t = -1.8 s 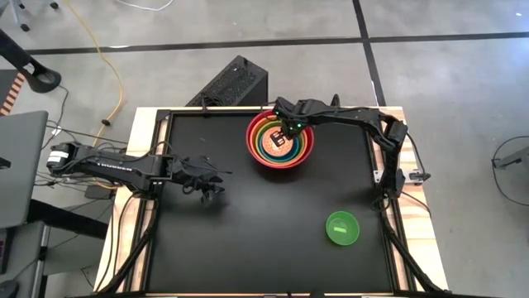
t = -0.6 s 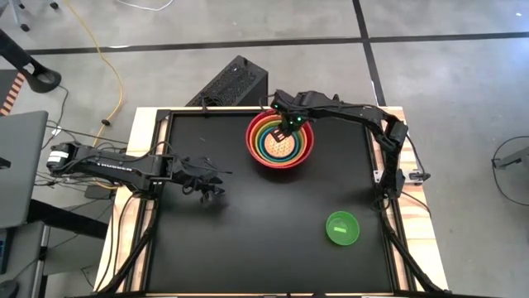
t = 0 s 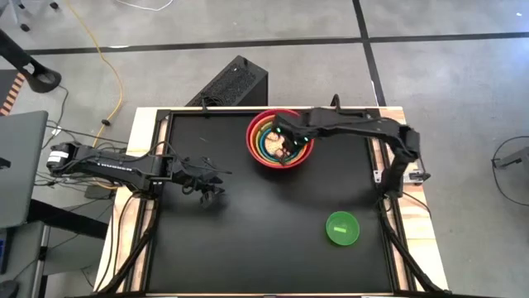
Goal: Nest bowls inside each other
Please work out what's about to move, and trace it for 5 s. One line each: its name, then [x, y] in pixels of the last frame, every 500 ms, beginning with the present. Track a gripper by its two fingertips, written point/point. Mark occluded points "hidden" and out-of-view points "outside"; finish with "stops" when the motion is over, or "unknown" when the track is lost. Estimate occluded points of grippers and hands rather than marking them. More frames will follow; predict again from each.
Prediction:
small green bowl: [342, 228] [342, 228] [342, 228] [342, 228] [341, 230] [317, 196] [293, 162] [279, 142] stops
left gripper: [225, 191]/[223, 182] [227, 190]/[225, 180] [229, 188]/[227, 179] [231, 186]/[229, 178] [233, 184]/[231, 176] [233, 185]/[231, 177] stops
right gripper: [279, 146]/[288, 151] [309, 183]/[319, 188] [340, 220]/[350, 225] [341, 226]/[350, 232] [343, 223]/[347, 227] [323, 189]/[326, 193] [302, 155]/[306, 159] [290, 135]/[293, 138] [290, 135]/[293, 138] [289, 134]/[294, 139] [288, 136]/[296, 143]

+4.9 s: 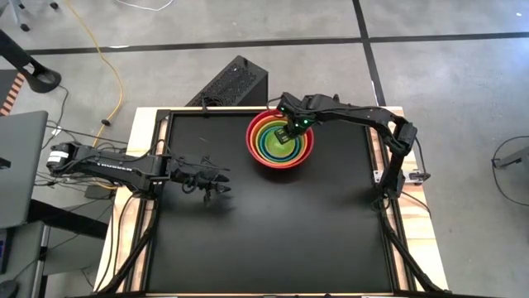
left gripper: [231, 189]/[230, 180] [226, 180]/[225, 171] [220, 171]/[219, 161] [214, 168]/[214, 158] [208, 167]/[207, 159] stops
right gripper: [287, 133]/[295, 140] [292, 145]/[297, 154] [297, 157]/[300, 168] [304, 165]/[305, 175] [312, 171]/[313, 176] [318, 174]/[319, 177] [321, 175]/[321, 178] [323, 175]/[324, 178] stops

